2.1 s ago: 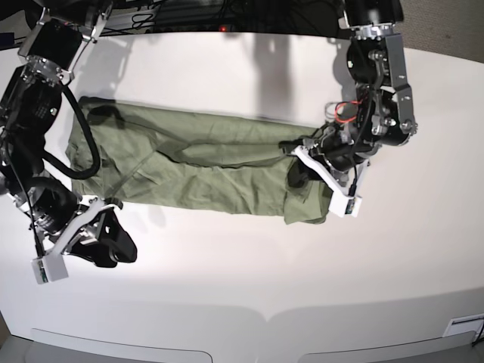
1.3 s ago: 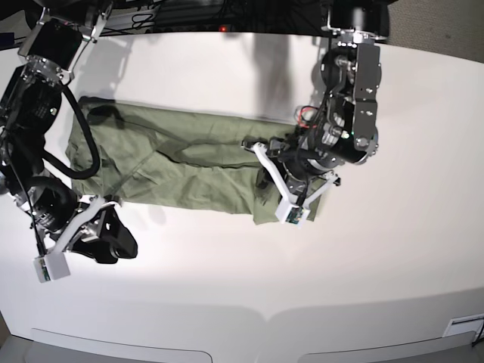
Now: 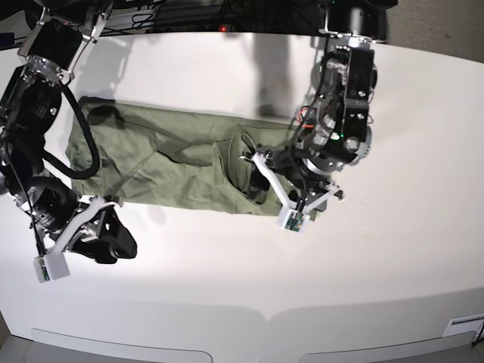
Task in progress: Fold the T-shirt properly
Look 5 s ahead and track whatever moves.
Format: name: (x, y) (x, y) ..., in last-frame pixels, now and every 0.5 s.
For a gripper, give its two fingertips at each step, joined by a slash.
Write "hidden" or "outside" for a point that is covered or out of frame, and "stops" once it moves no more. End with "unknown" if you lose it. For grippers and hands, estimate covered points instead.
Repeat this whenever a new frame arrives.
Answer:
olive green T-shirt: (195, 160) (195, 160) (195, 160) (195, 160) (195, 160) (195, 160) (195, 160) (195, 160) (195, 160) (197, 161) (199, 173)
robot's left gripper: (280, 207)/(252, 195) (246, 199)/(219, 184) (242, 200)/(216, 185) (245, 203)/(219, 186) (259, 210)/(232, 194) (251, 189)/(224, 175) (309, 226)/(282, 212) (283, 246)/(253, 232) (281, 238)/(252, 224) (274, 183)/(247, 167) (282, 198)/(254, 182)
robot's right gripper: (132, 256)/(115, 265) (132, 256)/(115, 265) (132, 256)/(115, 265) (132, 256)/(115, 265) (132, 256)/(115, 265) (132, 257)/(115, 266) (57, 260)/(39, 262) (35, 174)/(13, 167) (88, 157)/(68, 152) (123, 162)/(106, 159) (109, 188)/(108, 189)

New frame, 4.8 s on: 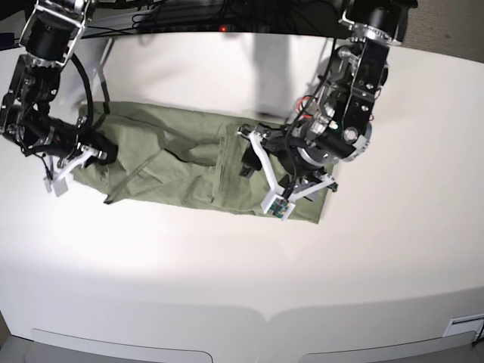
olive green T-shirt: (199, 161) (199, 190) (218, 196) (239, 192) (261, 188) (268, 180) stops
robot's left gripper: (273, 189)/(246, 173) (288, 183)/(262, 169) (284, 180)/(258, 166) (311, 216)/(284, 199) (396, 240)/(371, 225) (397, 236)/(372, 222) (400, 231)/(374, 217) (391, 226)/(364, 213) (389, 224)/(362, 211) stops
robot's right gripper: (113, 166)/(112, 166) (109, 217)/(108, 218) (151, 237)/(150, 237) (203, 243)/(202, 243) (248, 242)/(247, 243) (286, 211)/(276, 216) (330, 198)/(321, 206) (277, 204)/(266, 211) (304, 152)/(294, 160) (286, 160)/(274, 167) (313, 140)/(303, 145)

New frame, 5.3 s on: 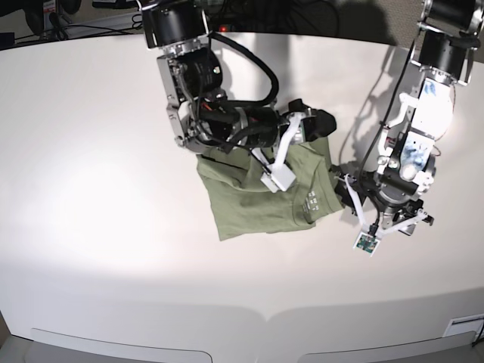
olive green T-shirt: (270, 180) (270, 180) (270, 180) (270, 180) (273, 173) (275, 171) (275, 171) (276, 167) (277, 158) (276, 154) (284, 157)
robot's left gripper: (384, 225)/(358, 211) (383, 225)/(357, 212) (376, 225)/(350, 212) (376, 226)/(350, 212) (375, 225)/(349, 211) (384, 252)/(358, 239) (327, 194)/(300, 174) (318, 152)/(294, 137) (319, 171)/(297, 152) (320, 178)/(300, 159) (327, 207)/(311, 182)
robot's right gripper: (345, 134)/(336, 140) (330, 131)/(321, 140) (340, 191)/(330, 201) (284, 210)/(273, 217) (294, 141)/(283, 148) (299, 226)/(287, 234) (268, 222)/(256, 229) (256, 210)/(245, 216) (249, 168)/(239, 174) (245, 121)/(235, 129) (264, 104)/(255, 113)

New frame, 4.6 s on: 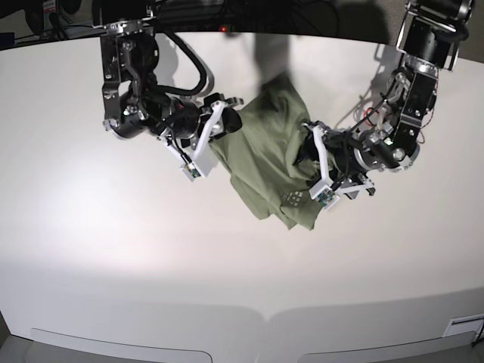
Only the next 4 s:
olive green T-shirt: (275, 154) (286, 157) (295, 165) stops
robot's left gripper: (318, 177)/(298, 156) (336, 216)/(321, 191) (377, 241)/(357, 220) (380, 244)/(354, 231) (436, 199)/(406, 191) (429, 70)/(401, 56) outside outside outside
robot's right gripper: (246, 121)/(236, 129) (270, 100)/(260, 110) (276, 122)/(266, 134) (250, 187)/(237, 197) (152, 195)/(138, 201) (93, 53)/(79, 57) outside outside outside

